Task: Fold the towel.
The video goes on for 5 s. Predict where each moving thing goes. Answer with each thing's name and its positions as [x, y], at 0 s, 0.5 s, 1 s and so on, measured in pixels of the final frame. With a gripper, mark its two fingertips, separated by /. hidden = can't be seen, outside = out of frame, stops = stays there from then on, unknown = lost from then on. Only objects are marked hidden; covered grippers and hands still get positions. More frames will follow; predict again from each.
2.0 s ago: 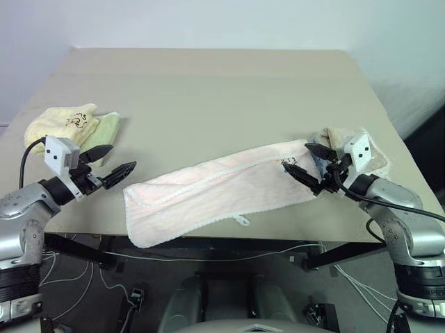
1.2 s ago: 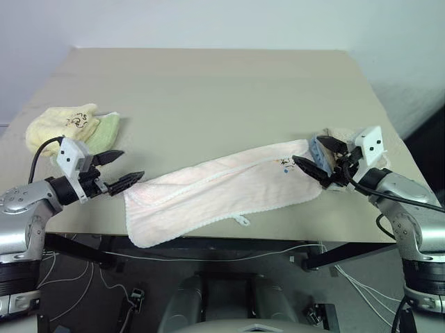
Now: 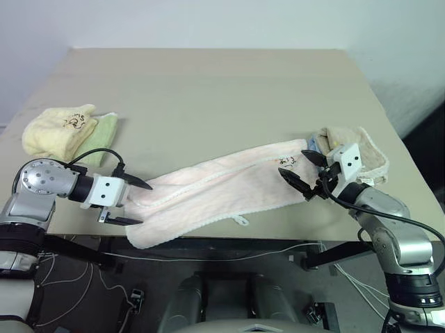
pink towel: [217, 191] [217, 191] [214, 191] [214, 191] [214, 191] [213, 165] [210, 100] [203, 108] [209, 172] [209, 159] [210, 131]
left gripper: [153, 189]/[143, 222] [149, 201]/[147, 203] [149, 185]/[149, 187] [149, 188]/[148, 191] [148, 192]/[148, 195] [135, 155]/[134, 158] [102, 61]/[102, 63] [98, 97]/[98, 99] [110, 178]/[110, 181] [98, 148]/[98, 150] [96, 103]/[97, 106]
right gripper: [301, 151]/[278, 169] [301, 153]/[277, 171] [302, 136]/[278, 160] [300, 133]/[286, 151] [295, 140]/[291, 147] [301, 117]/[302, 119] [324, 52]/[324, 56] [325, 108]/[324, 111] [309, 191]/[308, 195] [315, 168]/[314, 173] [321, 122]/[320, 127]

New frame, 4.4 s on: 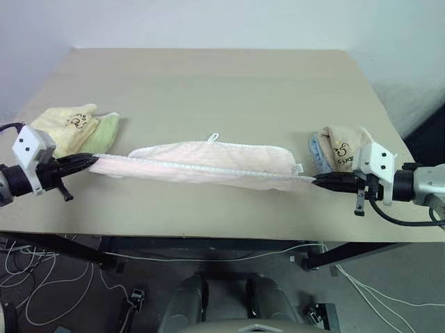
pink towel: [209, 165] [210, 137] [212, 108] [211, 109] [208, 138] [205, 160] [209, 164] stops
left gripper: [98, 157]/[98, 159] [97, 112]/[97, 115] [95, 68]/[96, 70] [96, 66]/[97, 68] [102, 102]/[103, 104] [112, 130]/[113, 133] [128, 150]/[129, 152] [116, 129]/[132, 146] [110, 106]/[131, 122] [146, 123]/[159, 144] [171, 137]/[180, 160]
right gripper: [314, 178]/[312, 182] [320, 132]/[319, 136] [326, 86]/[326, 90] [324, 85]/[324, 90] [315, 124]/[314, 128] [305, 150]/[303, 154] [298, 146]/[296, 150] [295, 139]/[292, 154] [308, 131]/[294, 157] [291, 167]/[284, 166] [288, 189]/[282, 168]

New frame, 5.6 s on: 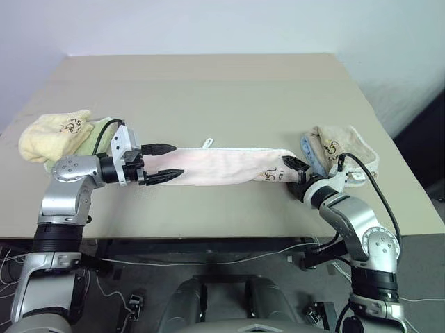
pink towel: [206, 166] [209, 166] [216, 169] [203, 165] [198, 166] [197, 166] [197, 166] [197, 166] [198, 166] [201, 166] [195, 166]
left gripper: [177, 148]/[185, 171] [180, 153]/[187, 176] [183, 153]/[190, 176] [184, 155]/[192, 178] [182, 159]/[192, 181] [176, 158]/[186, 179] [147, 162]/[165, 170] [127, 180]/[145, 177] [130, 179]/[137, 168] [135, 173]/[140, 156] [130, 165]/[131, 161]
right gripper: [286, 182]/[282, 157] [296, 174]/[296, 169] [292, 155]/[291, 151] [229, 162]/[227, 159] [209, 176]/[207, 172] [213, 154]/[201, 167] [222, 162]/[220, 164] [220, 153]/[219, 155] [225, 134]/[223, 137] [231, 131]/[229, 133] [233, 136]/[232, 139]

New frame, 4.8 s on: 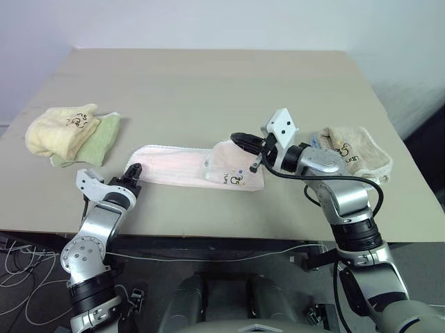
pink towel: [200, 166] [188, 164] [199, 159] [205, 162] [205, 165] [206, 166] [207, 166] [206, 166] [203, 166] [200, 166] [197, 166]
left gripper: [138, 169]/[139, 164] [118, 160]/[118, 157] [183, 157]/[184, 156] [221, 169]/[223, 170] [207, 156]/[218, 162] [197, 150]/[206, 156] [199, 163]/[200, 165] [179, 148]/[181, 149] [162, 140]/[164, 141] [158, 146]/[160, 147] [159, 150]/[161, 152]
right gripper: [232, 135]/[230, 137] [236, 139]/[234, 142] [247, 136]/[246, 138] [256, 136]/[255, 138] [255, 134]/[254, 136] [237, 145]/[235, 147] [218, 165]/[217, 167] [235, 162]/[228, 167] [239, 162]/[230, 164] [224, 170]/[217, 165] [212, 170]/[205, 166]

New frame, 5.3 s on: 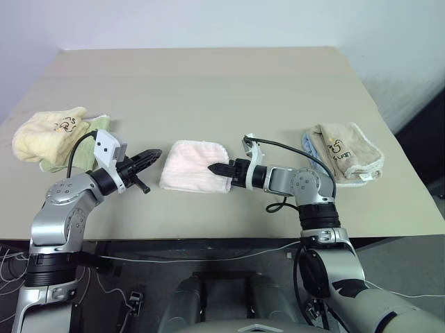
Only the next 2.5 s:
pink towel: [196, 166] [288, 99] [334, 102] [345, 121] [352, 132] [355, 133]
left gripper: [160, 150]/[162, 151] [169, 151]/[171, 152] [181, 153]/[184, 155] [193, 155]/[195, 156] [197, 156]/[199, 157] [181, 151]/[184, 152]
right gripper: [210, 169]/[208, 167] [300, 102]/[298, 99] [354, 108]/[351, 100] [377, 128]/[373, 115] [384, 135]/[376, 125] [300, 133]/[271, 144]

